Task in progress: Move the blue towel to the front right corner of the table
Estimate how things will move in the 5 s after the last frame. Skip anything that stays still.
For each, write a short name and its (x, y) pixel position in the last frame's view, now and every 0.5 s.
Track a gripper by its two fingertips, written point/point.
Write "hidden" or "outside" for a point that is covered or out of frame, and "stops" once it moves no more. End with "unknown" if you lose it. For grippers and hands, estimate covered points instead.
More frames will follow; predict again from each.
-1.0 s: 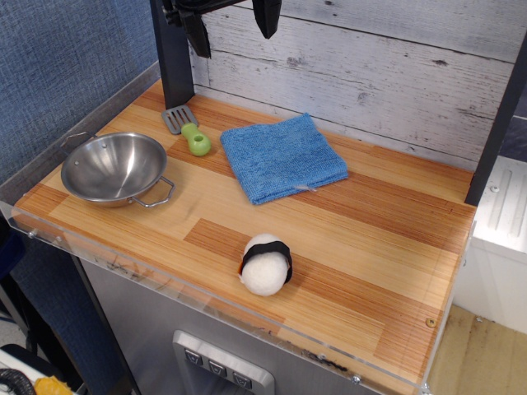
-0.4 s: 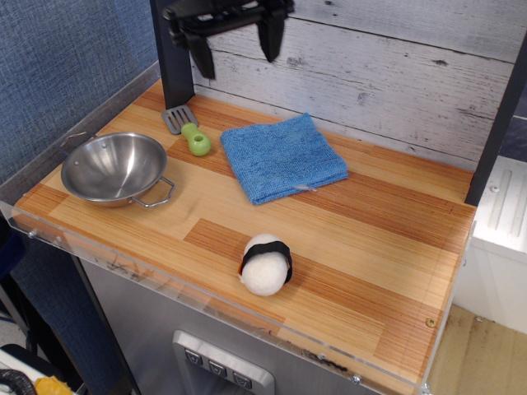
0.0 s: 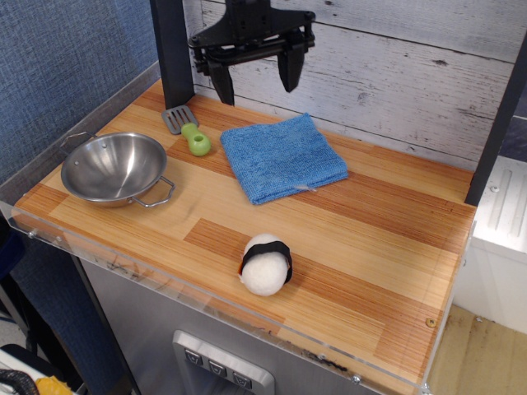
blue towel: (282, 158) (282, 158) (282, 158) (282, 158) (282, 158) (286, 160) (293, 165) (339, 196) (378, 243) (379, 253) (379, 254)
black robot gripper: (230, 105)/(290, 91) (228, 131)/(287, 120) (226, 143)/(281, 134) (252, 150)/(307, 143) (263, 162)/(316, 156) (268, 169)/(320, 163) (275, 174)/(327, 169) (318, 204)/(376, 204) (352, 247)/(418, 254) (354, 252)/(424, 262) (350, 210)/(422, 216)

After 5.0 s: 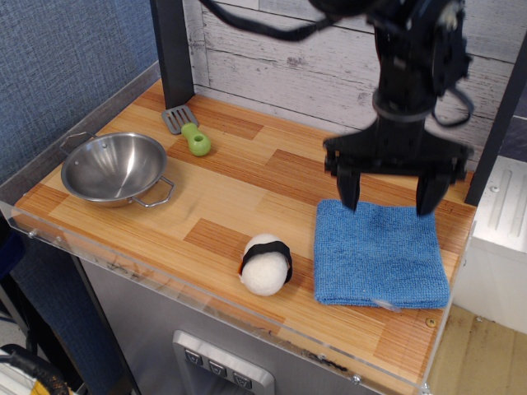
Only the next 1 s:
black robot gripper: (350, 210)/(422, 216) (347, 154)/(425, 152) (352, 120)/(435, 118)

